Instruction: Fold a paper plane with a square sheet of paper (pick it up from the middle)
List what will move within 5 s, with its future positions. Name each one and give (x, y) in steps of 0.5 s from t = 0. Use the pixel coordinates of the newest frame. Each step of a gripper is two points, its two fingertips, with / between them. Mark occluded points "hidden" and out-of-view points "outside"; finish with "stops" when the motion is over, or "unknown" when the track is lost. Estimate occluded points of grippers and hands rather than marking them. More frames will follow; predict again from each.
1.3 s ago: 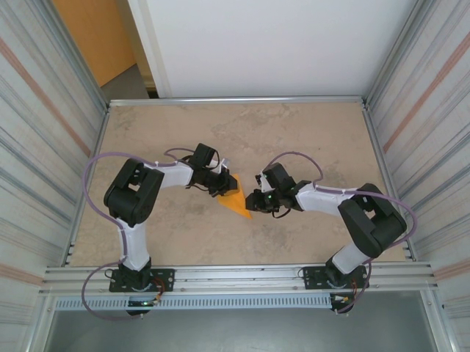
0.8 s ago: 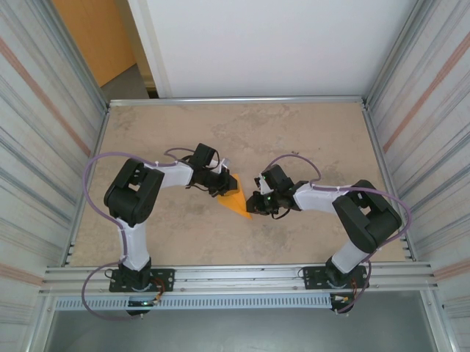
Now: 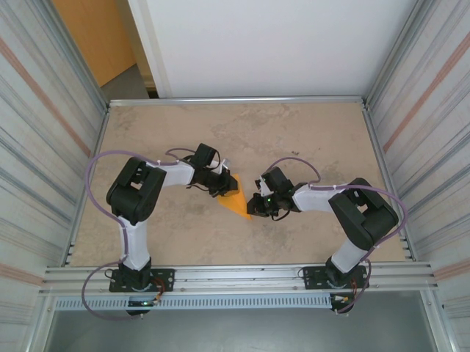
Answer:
robot's right gripper: (247, 211)/(249, 211) (247, 211)/(249, 211) (248, 205)/(254, 206) (237, 199)/(239, 199) (237, 203)/(238, 203) (240, 207)/(241, 208) (250, 219)/(251, 220) (249, 210)/(251, 211) (239, 205)/(240, 205) stops

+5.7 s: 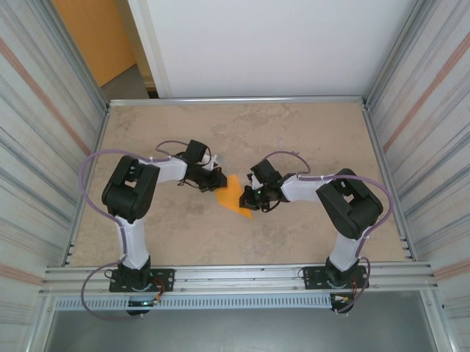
orange folded paper: (232, 194) (232, 194) (233, 194) (233, 193) (233, 191) (236, 164) (231, 155) (232, 153) (228, 154) (212, 154) (215, 161)
robot's left gripper: (226, 186)/(227, 186) (210, 171)/(211, 171) (200, 166)/(208, 161) (201, 180)/(214, 169) (205, 175)/(217, 165) (223, 161)/(229, 155) (233, 156)/(235, 154) (234, 155)/(234, 154) (229, 156)/(229, 156) (216, 151)/(217, 152) (217, 167)/(218, 168)
robot's right gripper: (241, 207)/(242, 207) (240, 205)/(241, 206) (241, 181)/(250, 184) (241, 190)/(247, 191) (240, 184)/(240, 184) (241, 158)/(241, 158) (239, 149)/(239, 149) (240, 150)/(241, 151) (256, 147)/(263, 152) (279, 153)/(288, 158) (297, 160)/(307, 167)

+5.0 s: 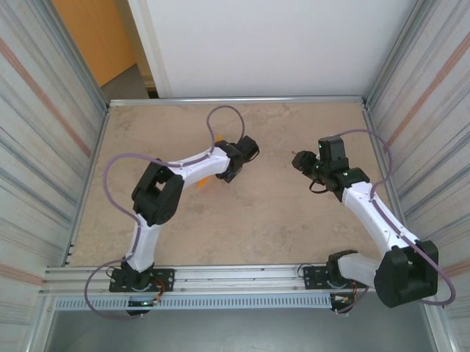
orange folded paper: (215, 161) (224, 172) (225, 173) (225, 174) (225, 175) (224, 176) (232, 182) (237, 186) stops
robot's left gripper: (217, 167)/(218, 168) (220, 174)/(222, 177) (224, 178)/(231, 183) (236, 183)/(247, 187) (215, 172)/(226, 170) (216, 177)/(226, 175) (220, 182)/(227, 177) (231, 191)/(236, 187) stops
robot's right gripper: (297, 160)/(307, 166) (299, 163)/(310, 169) (299, 163)/(310, 171) (297, 164)/(311, 174) (291, 164)/(306, 174) (283, 168)/(298, 178) (264, 175)/(277, 184) (249, 183)/(256, 190) (244, 190)/(252, 198) (242, 189)/(248, 195) (244, 189)/(246, 192)

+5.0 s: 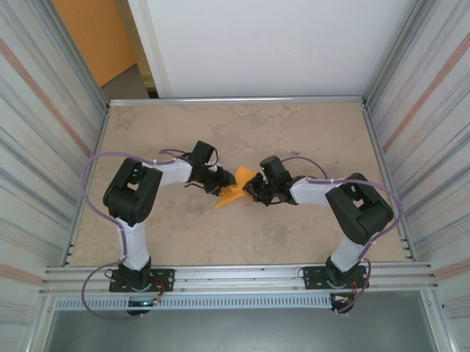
orange folded paper: (237, 186) (236, 184) (238, 184) (240, 183) (241, 184) (242, 185) (246, 187) (249, 189) (249, 192) (249, 196) (248, 197)
robot's left gripper: (230, 190)/(236, 186) (226, 187)/(234, 182) (227, 187)/(238, 188) (237, 188)/(245, 195) (238, 190)/(245, 198) (237, 194)/(243, 201) (238, 197)/(241, 200) (242, 201)/(244, 203) stops
robot's right gripper: (244, 189)/(246, 192) (245, 188)/(245, 188) (248, 185)/(249, 186) (249, 185)/(250, 185) (250, 186)/(250, 186) (250, 186)/(250, 186) (252, 182)/(259, 192) (264, 177)/(273, 189) (264, 181)/(277, 191) (253, 189)/(267, 195) (251, 191)/(265, 197)

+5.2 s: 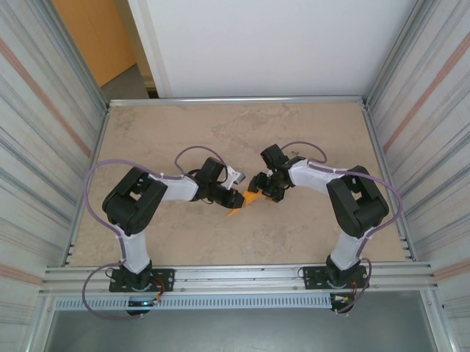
robot's left gripper: (243, 203)/(245, 204) (240, 203)/(243, 204) (236, 204)/(239, 205) (235, 208)/(237, 208) (235, 208)/(237, 209) (235, 200)/(240, 201) (235, 201)/(240, 201) (234, 205)/(239, 205) stops

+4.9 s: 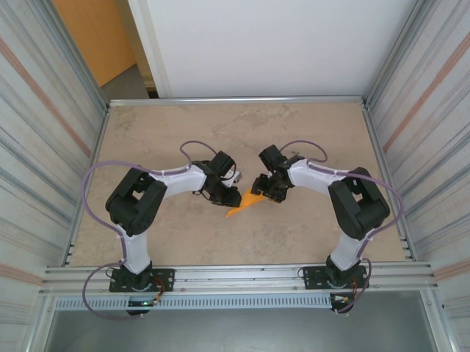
robot's left gripper: (234, 206)/(238, 206) (234, 206)/(238, 206) (234, 206)/(238, 206) (234, 206)/(238, 206) (234, 206)/(238, 206) (234, 205)/(239, 206) (241, 202)/(243, 202) (244, 209)/(245, 210) stops
robot's right gripper: (256, 193)/(269, 197) (251, 188)/(257, 190) (246, 190)/(249, 191) (250, 193)/(252, 194) (252, 199)/(255, 200) stops

